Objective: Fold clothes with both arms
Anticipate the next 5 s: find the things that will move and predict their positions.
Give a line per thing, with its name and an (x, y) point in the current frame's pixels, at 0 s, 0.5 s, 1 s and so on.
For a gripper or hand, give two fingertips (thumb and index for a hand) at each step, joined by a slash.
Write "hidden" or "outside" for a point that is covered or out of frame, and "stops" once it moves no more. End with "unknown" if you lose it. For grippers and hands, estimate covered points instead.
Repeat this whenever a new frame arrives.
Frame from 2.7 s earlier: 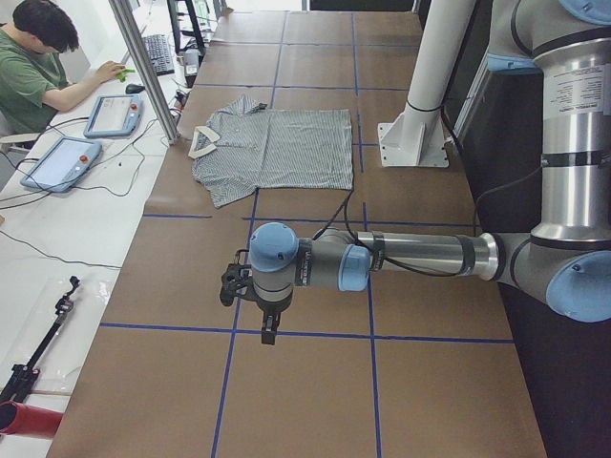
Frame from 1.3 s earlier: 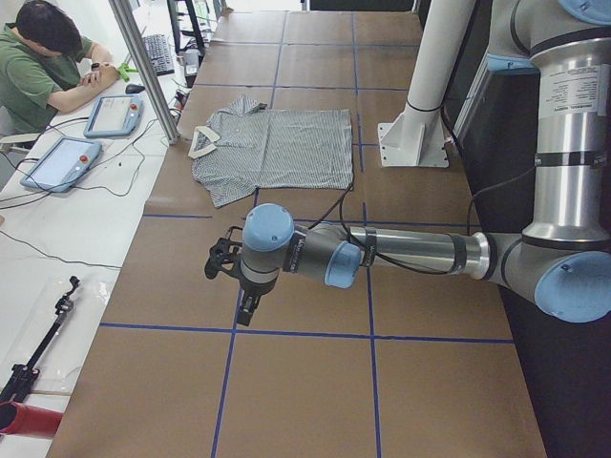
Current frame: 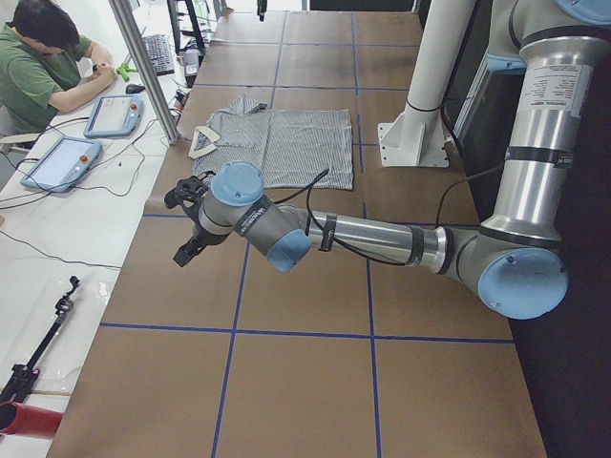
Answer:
hand on the right: (112, 70)/(116, 73) (111, 70)/(116, 73) (111, 70)/(116, 73) (111, 70)/(116, 73) (111, 70)/(116, 73) (111, 70)/(116, 73) (111, 70)/(116, 73) (104, 66)/(109, 69) (72, 51)/(78, 47) (61, 48)/(69, 43) (67, 51)/(75, 47)
hand on the left: (93, 73)/(87, 79) (93, 73)/(88, 79) (93, 73)/(87, 79) (93, 73)/(86, 79) (93, 73)/(86, 79) (93, 73)/(86, 79) (93, 73)/(87, 79) (93, 75)/(89, 81) (91, 81)/(93, 88) stops
robot's right gripper: (262, 24)/(260, 19) (248, 54)/(249, 47) (242, 83)/(245, 77) (242, 93)/(244, 88) (243, 97)/(245, 91) (244, 99)/(246, 94) (244, 100)/(246, 95) (245, 98)/(245, 98) (243, 96)/(243, 96) (238, 103)/(238, 103) (236, 118)/(236, 118)

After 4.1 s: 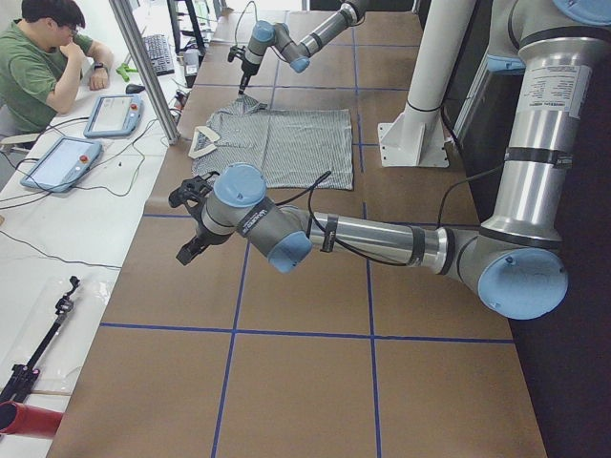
hand on the right: (63, 47)/(70, 41) (62, 49)/(70, 43) (68, 52)/(77, 48) (66, 52)/(74, 49) (63, 52)/(71, 48) (83, 55)/(93, 54) (99, 62)/(107, 64) (110, 66)/(117, 70) (108, 63)/(113, 65) (108, 62)/(112, 62) (111, 65)/(117, 67)
hand on the left: (91, 83)/(95, 90) (91, 83)/(95, 90) (91, 83)/(95, 90) (91, 83)/(95, 90) (91, 83)/(94, 90) (90, 82)/(93, 88) (92, 77)/(89, 84) (92, 73)/(85, 80) (89, 72)/(83, 79) (87, 71)/(80, 78) (85, 68)/(78, 73)
robot's left gripper: (187, 259)/(214, 237) (188, 260)/(215, 238) (188, 260)/(215, 238) (188, 260)/(215, 238) (188, 254)/(216, 233) (205, 230)/(224, 209) (212, 209)/(219, 192) (212, 204)/(216, 191) (217, 205)/(220, 195) (216, 209)/(219, 199) (217, 209)/(219, 200)
robot's right gripper: (242, 95)/(242, 95) (237, 108)/(237, 108) (236, 120)/(236, 120) (236, 123)/(237, 120) (227, 113)/(231, 102) (227, 80)/(229, 69) (240, 47)/(237, 39) (243, 42)/(240, 34) stops

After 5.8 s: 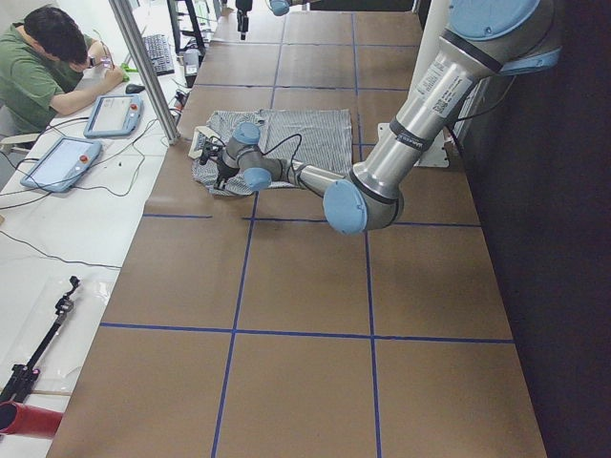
robot's left gripper: (217, 189)/(217, 188) (223, 161)/(223, 160) (231, 151)/(231, 150) (235, 144)/(239, 131) (255, 143)/(260, 126) (295, 150)/(299, 131) (328, 170)/(329, 151) (345, 186)/(344, 173) (348, 190)/(347, 179) stops
robot's right gripper: (244, 42)/(241, 34) (244, 42)/(241, 34) (244, 43)/(241, 35) (245, 48)/(244, 41) (265, 68)/(267, 61) (310, 88)/(313, 81) (332, 100)/(336, 94) (336, 104)/(340, 97) stops

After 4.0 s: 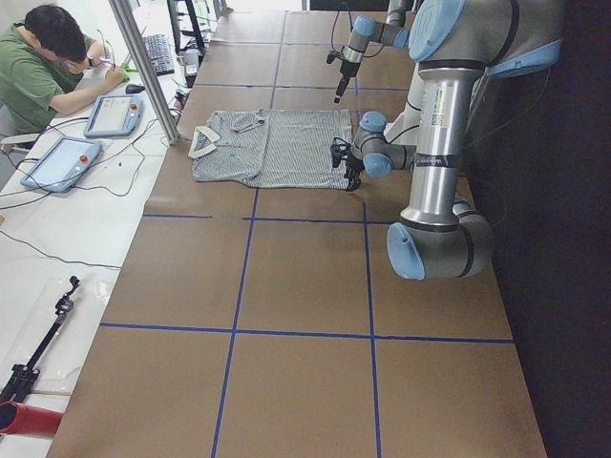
striped polo shirt: (273, 149) (273, 149) (273, 149) (273, 149) (273, 149) (273, 149) (273, 149) (275, 147) (276, 145) (287, 143) (294, 146)
robot's left gripper: (348, 190)/(347, 179) (348, 190)/(347, 181) (348, 190)/(347, 182) (348, 186)/(348, 186) (349, 184)/(349, 183) (349, 182)/(349, 182) (349, 182)/(349, 181) (349, 182)/(349, 181) (353, 170)/(353, 170) (373, 131)/(373, 130) (355, 123)/(355, 123)
robot's right gripper: (336, 104)/(340, 97) (336, 104)/(340, 97) (336, 104)/(340, 97) (337, 104)/(341, 97) (342, 110)/(347, 102) (347, 114)/(350, 107) (348, 116)/(351, 110) (349, 115)/(349, 114) (347, 106)/(347, 106) (358, 70)/(358, 70) (346, 62)/(346, 62)

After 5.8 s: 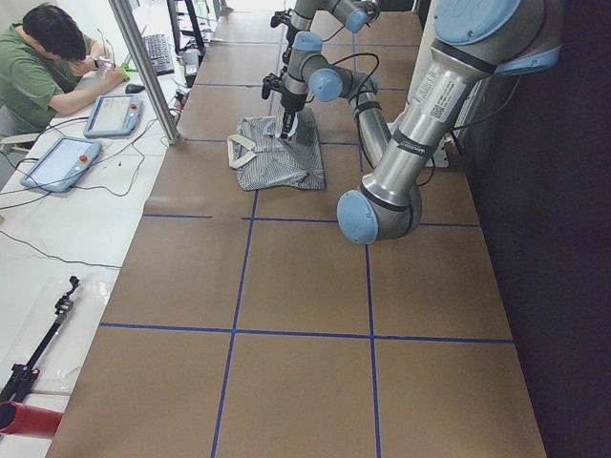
hand on the left: (79, 65)/(71, 66) (79, 65)/(71, 67) (79, 66)/(71, 69) (79, 66)/(71, 69) (79, 66)/(71, 69) (79, 66)/(71, 69) (81, 66)/(72, 70) (83, 67)/(75, 72) (85, 70)/(77, 76) (87, 74)/(79, 81) (87, 75)/(78, 84)
robot's left gripper: (284, 139)/(284, 139) (253, 159)/(253, 159) (243, 176)/(244, 175) (244, 177)/(244, 177) (243, 181)/(245, 175) (241, 184)/(250, 169) (266, 185)/(274, 168) (296, 187)/(298, 174) (306, 188)/(306, 177) (310, 189)/(310, 179) (312, 189)/(312, 179)
robot's right gripper: (286, 73)/(286, 73) (259, 95)/(259, 95) (253, 104)/(253, 104) (253, 106)/(254, 106) (252, 107)/(254, 104) (248, 105)/(254, 94) (249, 100)/(254, 90) stops

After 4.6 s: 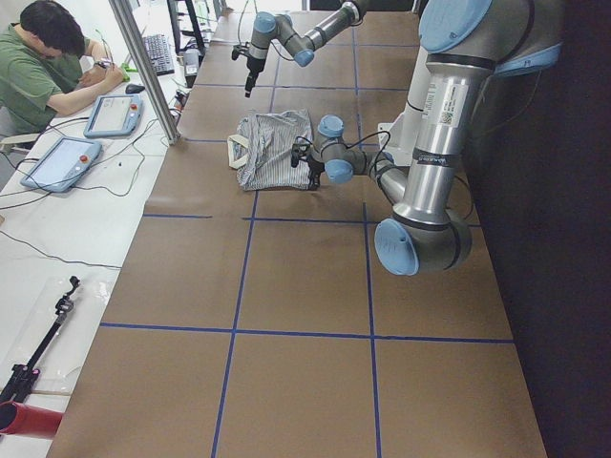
striped polo shirt: (275, 151) (275, 151) (273, 152) (272, 153) (264, 158) (250, 167) (237, 175) (236, 177) stops
hand on the right: (116, 69)/(124, 73) (113, 66)/(120, 71) (90, 53)/(97, 54) (68, 40)/(73, 37) (49, 32)/(54, 26) (37, 31)/(41, 24) (25, 30)/(29, 21) (28, 32)/(33, 25) (30, 35)/(38, 29) (32, 36)/(41, 30) (34, 34)/(42, 26)
hand on the left: (87, 74)/(79, 82) (87, 76)/(79, 84) (86, 77)/(81, 86) (85, 78)/(83, 88) (84, 79)/(84, 89) (85, 80)/(85, 89) (85, 80)/(85, 90) (85, 80)/(85, 89) stops
robot's left gripper: (310, 189)/(311, 179) (312, 189)/(313, 179) (314, 189)/(314, 180) (313, 186)/(313, 185) (279, 199)/(279, 199) (219, 207)/(219, 207) (185, 209)/(185, 209) (180, 215)/(188, 205) (179, 212)/(192, 196) stops
robot's right gripper: (248, 98)/(253, 89) (248, 98)/(253, 89) (249, 98)/(254, 89) (249, 98)/(254, 88) (249, 98)/(254, 88) (249, 98)/(254, 88) (247, 96)/(252, 86) (245, 100)/(251, 91) (233, 121)/(242, 114) (230, 139)/(239, 133) (232, 142)/(241, 137)

